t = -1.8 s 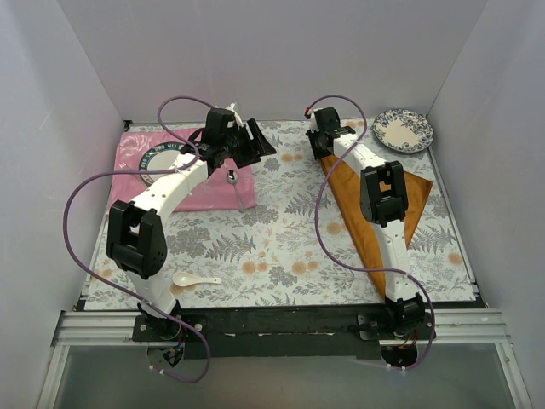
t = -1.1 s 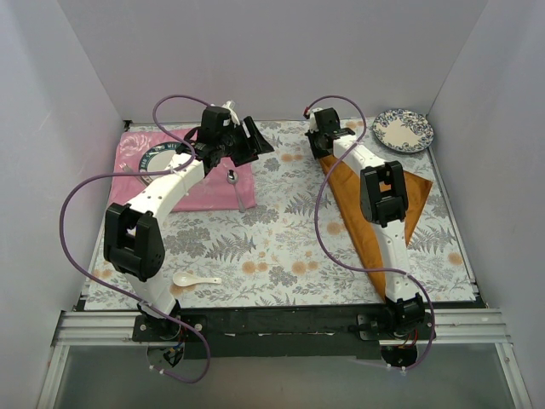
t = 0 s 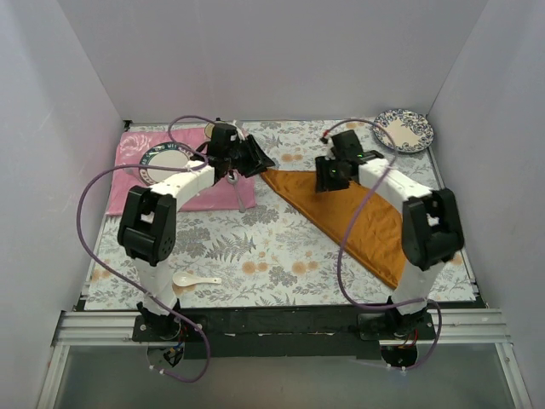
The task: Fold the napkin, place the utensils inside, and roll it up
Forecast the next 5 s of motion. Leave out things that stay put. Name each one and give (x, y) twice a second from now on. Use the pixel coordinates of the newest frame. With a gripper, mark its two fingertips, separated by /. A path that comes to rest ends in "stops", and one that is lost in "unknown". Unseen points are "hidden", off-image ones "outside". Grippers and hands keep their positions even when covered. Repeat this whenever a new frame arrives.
white ceramic spoon: (194, 279) (194, 279) (194, 279) (194, 279) (194, 279) (194, 279) (194, 279) (194, 279) (194, 279) (242, 242) (311, 222)
robot's left gripper: (268, 169)/(274, 164) (282, 182)/(286, 180) (280, 179)/(283, 177) (278, 169)/(283, 167) (265, 173)/(271, 171) (261, 144)/(274, 139) (165, 153)/(192, 134) (159, 176)/(185, 155) (157, 175)/(183, 154) (151, 164)/(178, 140) (199, 170)/(221, 153)
robot's right gripper: (316, 191)/(327, 189) (387, 243)/(393, 246) (400, 270)/(402, 272) (394, 249)/(396, 251) (389, 260)/(391, 261) (372, 229)/(379, 231) (256, 255)/(266, 240) (207, 291)/(209, 272) (204, 281)/(204, 279) (234, 267)/(234, 267) (331, 217)/(331, 217)

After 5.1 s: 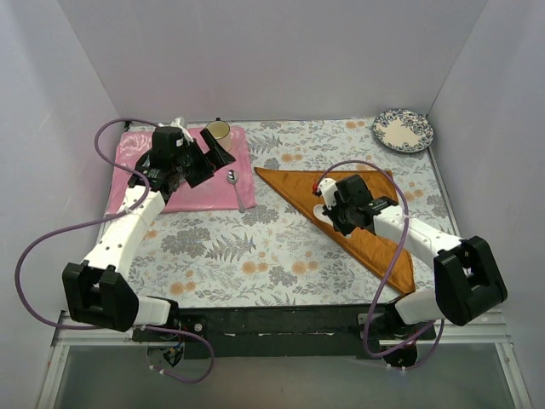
orange napkin: (353, 213) (353, 213) (353, 213) (353, 213) (353, 213) (353, 213) (353, 213) (354, 213) (359, 215) (366, 219) (372, 223)
robot's left gripper: (213, 174)/(234, 158) (229, 176)/(250, 162) (234, 179)/(254, 165) (241, 183)/(262, 171) (256, 198)/(271, 190) (258, 189)/(267, 183) (259, 176)/(267, 171) (257, 171)/(260, 169) (300, 167)/(302, 167) (361, 217)/(363, 217) (372, 229)/(374, 229)
robot's right gripper: (337, 226)/(337, 226) (341, 232)/(341, 232) (340, 230)/(340, 230) (341, 228)/(342, 227) (339, 221)/(347, 214) (336, 213)/(346, 206) (337, 216)/(347, 209) (337, 215)/(346, 209) (350, 207)/(362, 206) (375, 200)/(388, 201) (380, 205)/(393, 206)

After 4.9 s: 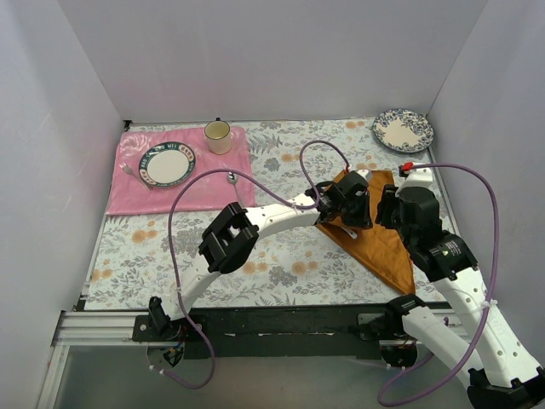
robot's left gripper: (371, 226)/(373, 226) (376, 236)/(379, 236) (375, 239)/(377, 239) (368, 243)/(375, 244) (344, 230)/(358, 230) (320, 221)/(335, 221) (318, 223)/(333, 224) (320, 219)/(323, 220) (310, 220)/(329, 220) (314, 215)/(324, 216) (312, 217)/(323, 218)
robot's right gripper: (380, 204)/(393, 205) (381, 206)/(394, 207) (380, 207)/(393, 208) (379, 210)/(393, 211) (391, 223)/(405, 228) (375, 244)/(388, 248) (370, 242)/(383, 246) (370, 240)/(383, 245) (367, 242)/(381, 247) stops

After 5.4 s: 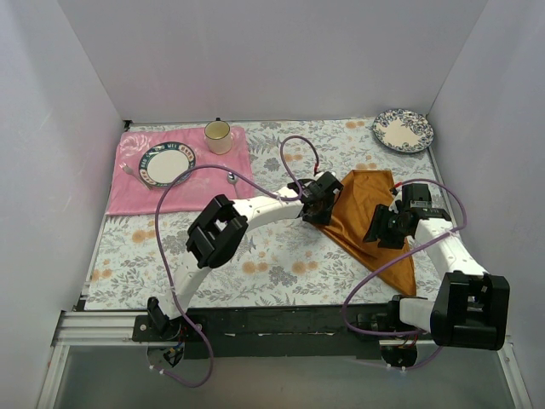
robot's left gripper: (316, 220)/(324, 222) (315, 216)/(317, 217) (314, 199)/(328, 202) (309, 204)/(324, 206) (312, 205)/(326, 207) (317, 218)/(330, 219) (310, 206)/(325, 207) (300, 205)/(316, 207) (303, 217)/(319, 218) (307, 223)/(322, 222) (300, 216)/(316, 216)
robot's right gripper: (364, 240)/(378, 244) (364, 239)/(377, 244) (365, 248)/(379, 254) (355, 249)/(362, 253) (343, 238)/(351, 241) (352, 241)/(361, 244) (367, 238)/(383, 246) (407, 263)/(420, 282) (413, 271)/(425, 286) (388, 232)/(398, 238) (359, 209)/(363, 210)

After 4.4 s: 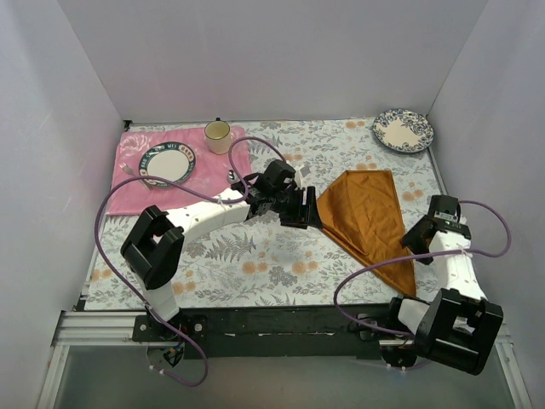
orange napkin: (369, 222) (369, 222) (367, 219) (359, 205) (353, 196) (353, 196) (353, 196) (353, 196) (353, 196) (347, 192) (340, 188)
robot's left gripper: (307, 227)/(322, 226) (303, 219)/(319, 218) (295, 213)/(310, 212) (291, 213)/(306, 211) (290, 212)/(307, 212) (294, 219)/(310, 218) (296, 220)/(311, 219) (295, 220)/(310, 219) (294, 221)/(309, 220) (289, 218)/(304, 217) (269, 206)/(287, 203)
robot's right gripper: (405, 248)/(417, 258) (366, 215)/(369, 216) (356, 209)/(358, 209) (343, 189)/(345, 189) (366, 188)/(380, 194) (417, 251)/(428, 265) (408, 256)/(417, 268) (409, 255)/(417, 265) (414, 259)/(414, 259) (395, 231)/(395, 231) (338, 186)/(338, 186)

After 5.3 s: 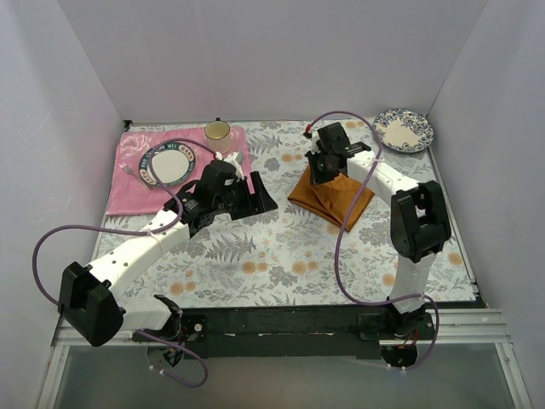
robot's left gripper: (257, 210)/(276, 204) (253, 213)/(272, 206) (257, 215)/(276, 208) (287, 198)/(304, 193) (289, 200)/(301, 197) (294, 194)/(306, 192) (299, 193)/(301, 193) (294, 192)/(295, 191) stops
robot's right gripper: (312, 182)/(312, 182) (301, 184)/(301, 184) (293, 194)/(301, 190) (339, 176)/(352, 177) (361, 199)/(374, 202) (371, 195)/(383, 198) (370, 195)/(381, 199) (365, 189)/(373, 191) (363, 183)/(369, 185) (359, 184)/(364, 185) (360, 188)/(364, 189)

